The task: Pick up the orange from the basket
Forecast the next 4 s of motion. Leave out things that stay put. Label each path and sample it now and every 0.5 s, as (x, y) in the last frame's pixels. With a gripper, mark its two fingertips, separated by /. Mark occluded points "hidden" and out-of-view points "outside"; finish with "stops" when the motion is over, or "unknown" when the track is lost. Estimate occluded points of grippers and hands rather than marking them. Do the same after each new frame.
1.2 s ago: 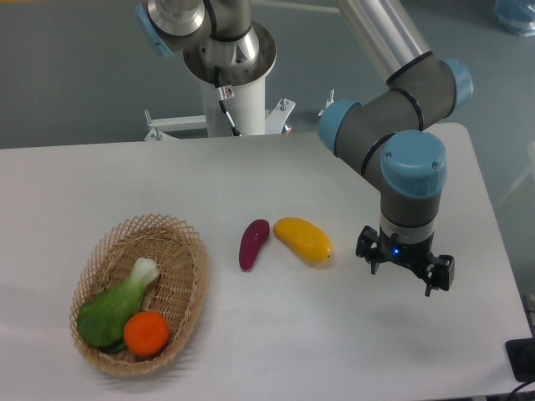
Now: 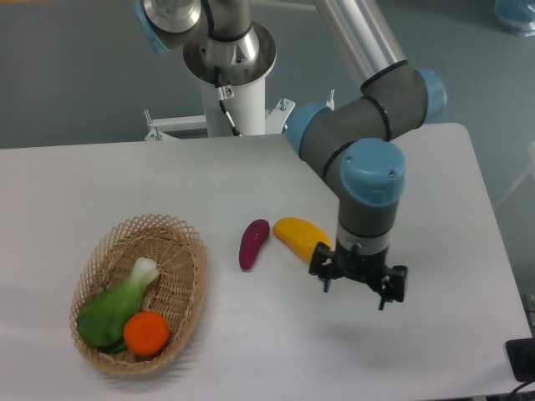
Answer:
orange: (146, 333) (146, 333) (146, 333) (146, 334) (145, 334) (138, 333) (147, 328) (230, 309) (321, 293)
gripper: (379, 305)/(328, 289) (305, 319)/(255, 304) (196, 322)/(152, 300) (168, 329)/(127, 307) (167, 339)/(126, 316) (152, 335)/(136, 326) (145, 331)/(129, 322) (233, 308)/(214, 300) (335, 290)/(314, 281)

